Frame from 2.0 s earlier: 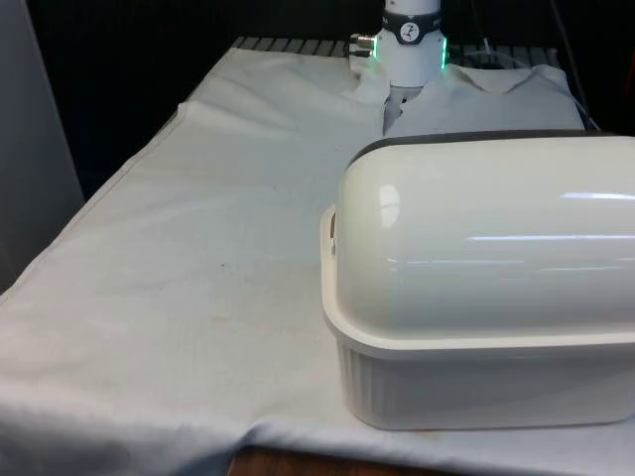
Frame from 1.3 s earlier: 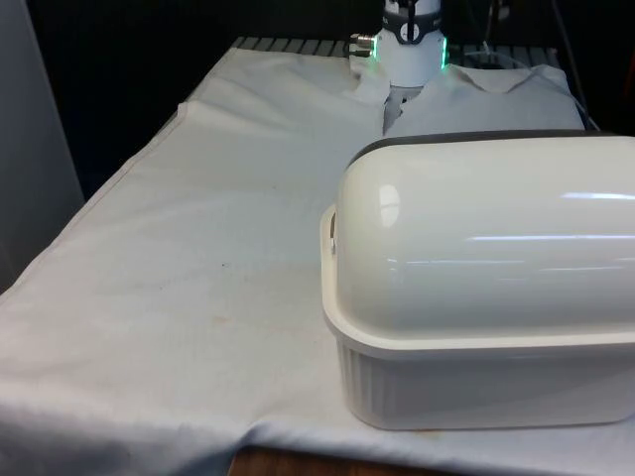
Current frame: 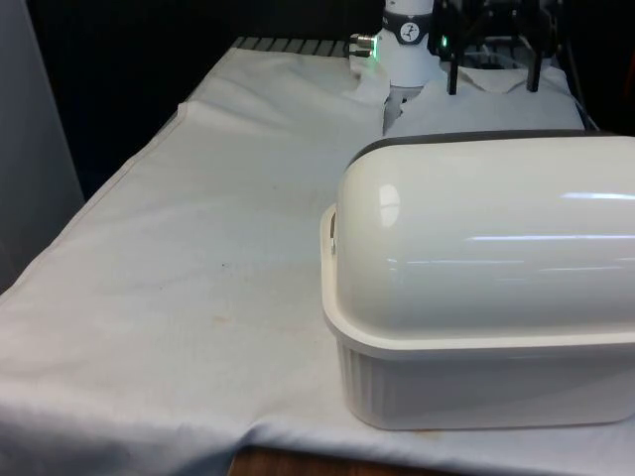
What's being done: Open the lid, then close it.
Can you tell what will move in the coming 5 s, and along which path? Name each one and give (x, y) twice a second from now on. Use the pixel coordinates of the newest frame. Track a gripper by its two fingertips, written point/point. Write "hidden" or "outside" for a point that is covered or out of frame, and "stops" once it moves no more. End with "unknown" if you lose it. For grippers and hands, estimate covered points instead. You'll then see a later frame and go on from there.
black two-finger gripper: (451, 93)/(532, 90) (476, 109)/(511, 108) (491, 129)/(498, 129) (486, 156)/(493, 156) (472, 172)/(479, 172) (469, 179)/(475, 179) (468, 181)/(475, 181) (469, 177)/(476, 177) (469, 162)/(477, 162) (473, 148)/(481, 148) (477, 134)/(485, 134)

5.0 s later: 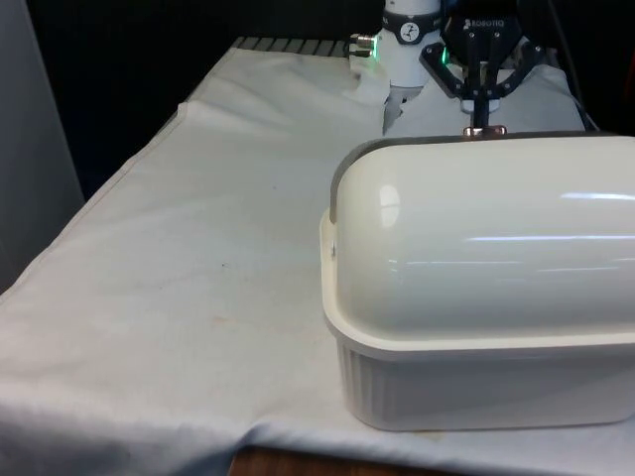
grey lid with copper handle: (495, 181) (499, 189) (502, 197) (504, 204) stops
black two-finger gripper: (477, 134)/(485, 134) (489, 134)/(497, 134) (506, 128)/(515, 128) (516, 98)/(526, 98) (531, 54)/(541, 54) outside (541, 14)/(552, 14) (531, 26)/(562, 26) outside (499, 38)/(617, 37) (516, 56)/(602, 54)

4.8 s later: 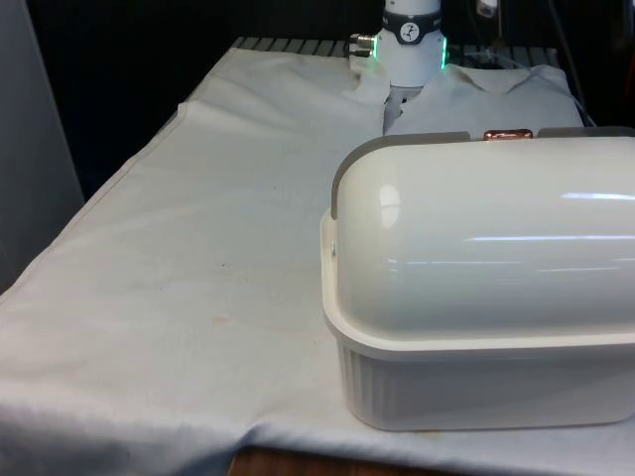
grey lid with copper handle: (505, 206) (505, 206) (505, 206) (505, 206) (505, 206) (504, 203) (503, 200) (502, 196) (498, 187) (493, 180) (488, 175)
black two-finger gripper: (498, 48)/(616, 46) (543, 67)/(580, 67) (550, 95)/(561, 95) (533, 129)/(543, 129) (530, 131)/(540, 131) (523, 134)/(532, 134) (516, 136)/(525, 136) (509, 139)/(518, 139) (500, 137)/(508, 137) (492, 136)/(500, 136) (487, 139)/(495, 139)

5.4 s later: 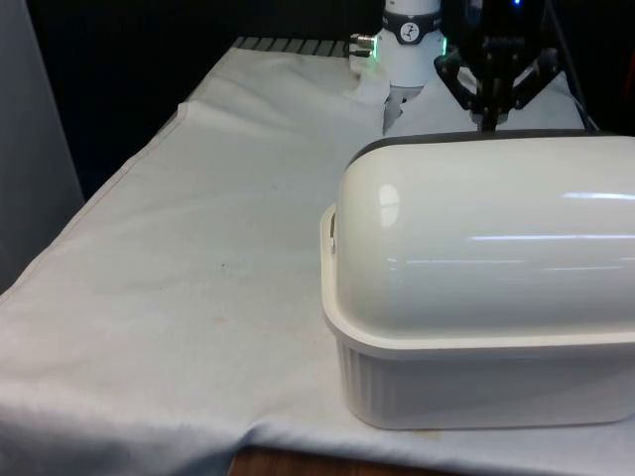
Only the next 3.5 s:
black two-finger gripper: (484, 147)/(492, 147) (482, 160)/(489, 160) (477, 146)/(484, 146) (474, 127)/(480, 127) (473, 116)/(479, 116) (472, 113)/(478, 113) (472, 113)/(478, 113) (452, 109)/(499, 108)

